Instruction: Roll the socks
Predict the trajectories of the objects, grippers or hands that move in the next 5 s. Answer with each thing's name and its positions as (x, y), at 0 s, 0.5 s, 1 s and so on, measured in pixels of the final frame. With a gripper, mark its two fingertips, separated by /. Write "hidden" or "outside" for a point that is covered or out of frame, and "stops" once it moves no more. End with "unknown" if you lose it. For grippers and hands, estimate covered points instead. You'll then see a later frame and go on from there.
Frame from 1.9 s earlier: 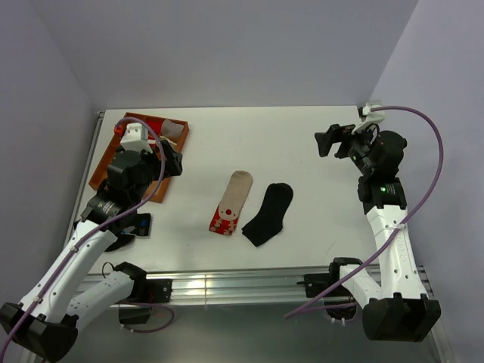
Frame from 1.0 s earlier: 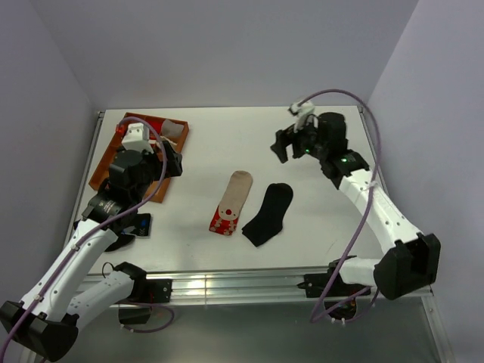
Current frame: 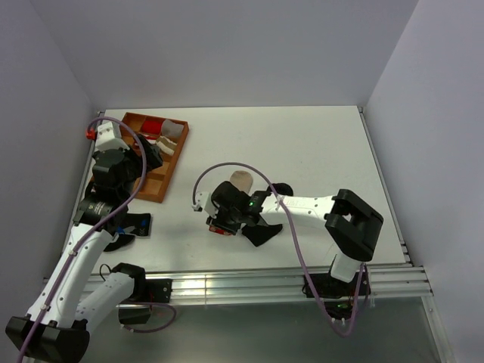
beige and red reindeer sock: (231, 203) (231, 203) (231, 203) (231, 201) (232, 199) (232, 197) (232, 198) (233, 197) (233, 196) (236, 194) (239, 194)
robot's left gripper: (130, 157)/(156, 147) (131, 157)/(156, 147) (132, 157)/(158, 147) (134, 158)/(160, 148) (144, 159)/(164, 150) (163, 173)/(180, 162) (154, 167)/(171, 156) (149, 161)/(166, 148) (151, 161)/(168, 150) (168, 172)/(179, 166) (199, 188)/(208, 187)
robot's right gripper: (223, 229)/(226, 220) (224, 235)/(227, 226) (224, 237)/(227, 226) (225, 235)/(228, 225) (228, 231)/(228, 231) (232, 229)/(235, 216) (238, 233)/(240, 216) (235, 229)/(237, 214) (235, 226)/(236, 222) (239, 222)/(240, 220) (246, 219)/(246, 219)

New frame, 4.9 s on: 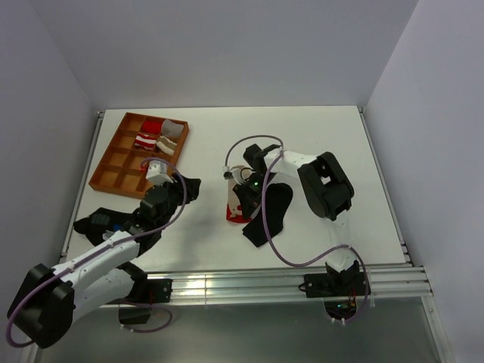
beige and red reindeer sock: (239, 194) (240, 194) (240, 194) (242, 194) (243, 193) (242, 193) (240, 193) (236, 195) (232, 200) stops
robot's left gripper: (189, 182)/(198, 179) (219, 197)/(230, 200) (233, 202)/(243, 206) (234, 206)/(244, 210) (234, 209)/(243, 213) (236, 211)/(239, 212) (238, 211)/(238, 211) (233, 216)/(233, 216) (229, 221)/(229, 221) (229, 225)/(229, 225) (229, 225)/(229, 225)
robot's right gripper: (244, 219)/(245, 219) (246, 219)/(246, 219) (246, 219)/(246, 219) (247, 217)/(247, 217) (247, 215)/(247, 215) (248, 215)/(248, 214) (248, 212)/(254, 209) (258, 204)/(264, 197) (247, 224)/(249, 212) (240, 235)/(239, 225) (237, 235)/(236, 225)

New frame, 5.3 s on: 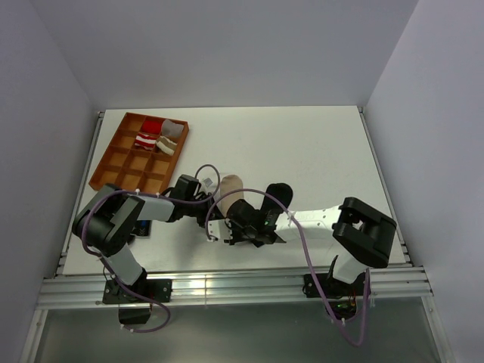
beige and red reindeer sock: (231, 202) (231, 203) (234, 201) (237, 199) stops
robot's left gripper: (228, 225)/(229, 225) (227, 225)/(229, 223) (223, 219)/(226, 216) (216, 205)/(221, 204) (232, 203)/(236, 204) (237, 211)/(241, 212) (237, 213)/(242, 214) (238, 214)/(243, 216) (241, 215)/(242, 215) stops
robot's right gripper: (237, 232)/(236, 226) (237, 226)/(237, 225) (237, 225)/(237, 225) (239, 222)/(239, 222) (243, 222)/(243, 221) (244, 221)/(245, 221) (247, 219)/(247, 219) (247, 218)/(248, 218) (247, 217)/(247, 217) (247, 216)/(248, 215) (247, 213)/(249, 211)

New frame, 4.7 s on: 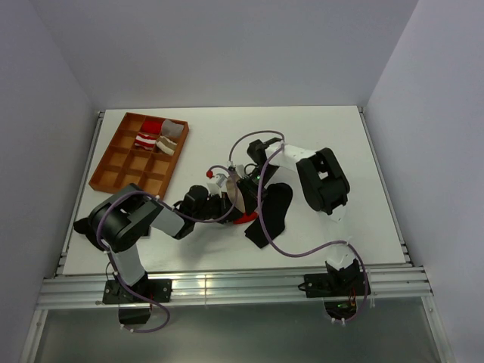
beige and red reindeer sock: (240, 200) (239, 200) (236, 200) (232, 200) (227, 201) (226, 202) (226, 202) (229, 204) (232, 205) stops
robot's left gripper: (242, 215)/(242, 215) (242, 216)/(242, 216) (237, 216)/(237, 216) (231, 217)/(231, 217) (227, 219)/(227, 219) (226, 220)/(226, 220) (223, 221)/(225, 220) (216, 216)/(219, 214) (211, 210)/(215, 208) (214, 210)/(222, 208) (222, 208)/(229, 208)
robot's right gripper: (247, 214)/(248, 214) (248, 211)/(251, 207) (256, 206)/(259, 200) (255, 218)/(256, 206) (239, 229)/(238, 217) (234, 231)/(232, 219) (230, 222)/(229, 220) (231, 220)/(231, 218) (235, 222)/(235, 220) stops

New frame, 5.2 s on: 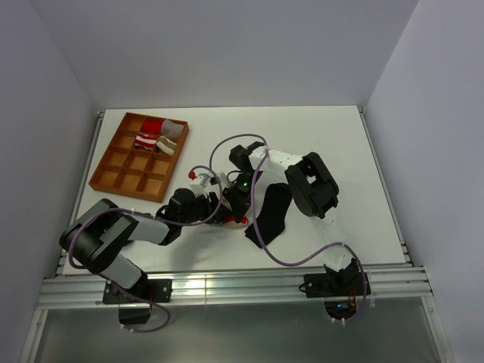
black sock: (271, 216) (271, 216) (271, 216) (271, 216) (272, 214) (283, 202) (290, 194) (296, 187) stops
robot's left gripper: (225, 211)/(232, 212) (230, 214)/(234, 215) (234, 211)/(234, 211) (235, 208)/(235, 208) (235, 207)/(236, 207) (235, 207)/(235, 207) (231, 211)/(232, 211) (228, 219)/(229, 219) (230, 222)/(230, 222) stops
robot's right gripper: (237, 222)/(238, 220) (238, 221)/(239, 220) (238, 219)/(242, 213) (247, 210)/(252, 203) (268, 222)/(272, 217) (280, 208)/(286, 203) (284, 192)/(291, 186) (268, 196)/(272, 186) (245, 225)/(245, 213) (239, 233)/(238, 221) (239, 231)/(238, 226)

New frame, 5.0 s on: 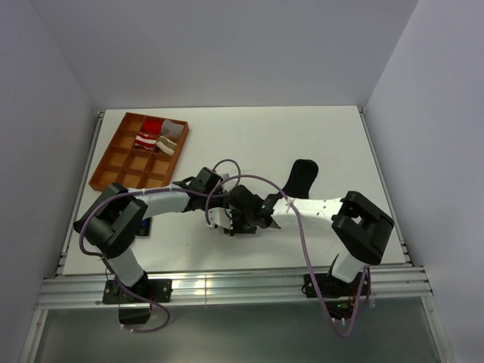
beige and red reindeer sock: (235, 213) (240, 214) (246, 215) (248, 215) (249, 215) (250, 215) (250, 215) (251, 213) (251, 211) (249, 213) (247, 216)
robot's left gripper: (232, 225)/(233, 225) (233, 224)/(236, 223) (236, 222)/(239, 220) (232, 217)/(237, 215) (232, 207)/(240, 207) (240, 214)/(248, 217) (243, 217)/(249, 219) (248, 218)/(248, 218) (248, 215)/(248, 215) (246, 217)/(246, 217) (244, 223)/(244, 223)
robot's right gripper: (239, 231)/(238, 226) (243, 229)/(243, 226) (249, 226)/(250, 224) (252, 226)/(252, 224) (252, 225)/(253, 224) (252, 225)/(253, 224) (252, 225)/(253, 224) (254, 225)/(255, 222) (261, 215)/(265, 208) (267, 212)/(270, 203) (259, 230)/(259, 217)

